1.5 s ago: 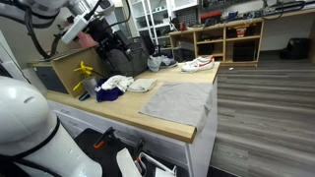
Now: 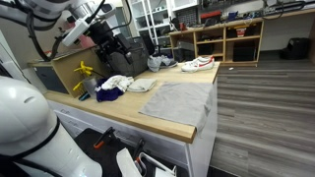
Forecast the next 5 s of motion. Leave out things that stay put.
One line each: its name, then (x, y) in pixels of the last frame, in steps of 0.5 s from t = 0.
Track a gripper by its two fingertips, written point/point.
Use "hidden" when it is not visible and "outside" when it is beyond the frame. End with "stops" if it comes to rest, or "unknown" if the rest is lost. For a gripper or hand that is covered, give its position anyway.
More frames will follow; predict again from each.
gripper: (132, 63)/(117, 70) (132, 62)/(118, 68) (142, 62)/(127, 67) (154, 69)/(140, 70) (166, 75)/(152, 74) (182, 75)/(168, 72) (194, 76)/(180, 72) (198, 76)/(184, 72) (201, 82)/(188, 77) (199, 92)/(188, 87) (194, 95)/(189, 92)

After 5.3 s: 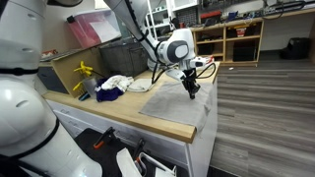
grey towel: (181, 102) (180, 102) (180, 102) (179, 102) (177, 101) (174, 101) stops
gripper: (194, 98)/(192, 98) (193, 99)/(193, 99) (192, 99)/(192, 99) (186, 98)/(186, 98) (173, 98)/(173, 98) (165, 99)/(165, 99) (175, 92)/(170, 89) (186, 87)/(174, 83) (194, 95)/(180, 90) (209, 97)/(191, 94) (210, 105)/(191, 100)

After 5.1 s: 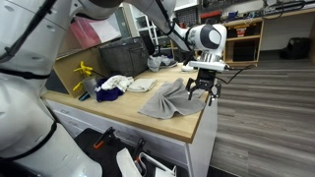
grey towel: (173, 100) (173, 100) (173, 100) (173, 100) (172, 100) (170, 99) (168, 99) (167, 99) (165, 98) stops
gripper: (209, 106)/(191, 101) (210, 105)/(192, 100) (210, 109)/(196, 105) (205, 108)/(201, 107) (200, 93)/(199, 93) (179, 81)/(178, 81) (157, 92)/(156, 92) (151, 105)/(151, 105) (146, 104)/(146, 104) (140, 104)/(139, 104) (148, 101)/(139, 101)

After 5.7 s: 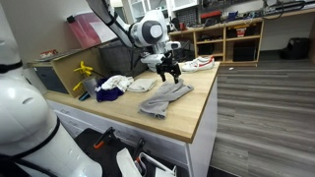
gripper: (177, 83)/(165, 81) (190, 82)/(180, 80) (189, 84)/(183, 82) (189, 84)/(184, 82) (189, 85)/(183, 83) (186, 84)/(181, 83) (190, 86)/(185, 85) (189, 87)/(188, 87) (190, 80)/(189, 80) (183, 68)/(182, 68) (170, 69)/(170, 68)

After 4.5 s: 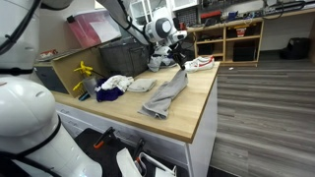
gripper: (184, 69)/(183, 68) (171, 68)/(170, 68) (165, 70)/(164, 70) (162, 73)/(160, 72) (167, 69)/(160, 67) (163, 71)/(154, 69) (158, 89)/(148, 87) (156, 104)/(146, 101) (153, 111)/(144, 107) (148, 110)/(139, 106) (150, 106)/(141, 103)

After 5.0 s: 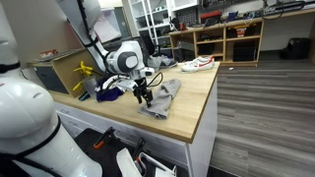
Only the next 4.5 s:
gripper: (150, 106)/(141, 103) (149, 107)/(146, 106) (147, 103)/(146, 103) (135, 105)/(134, 105) (135, 108)/(129, 106) (150, 93)/(137, 91) (163, 78)/(151, 77) (168, 82)/(159, 80) (166, 83)/(160, 79) (165, 85)/(161, 81)

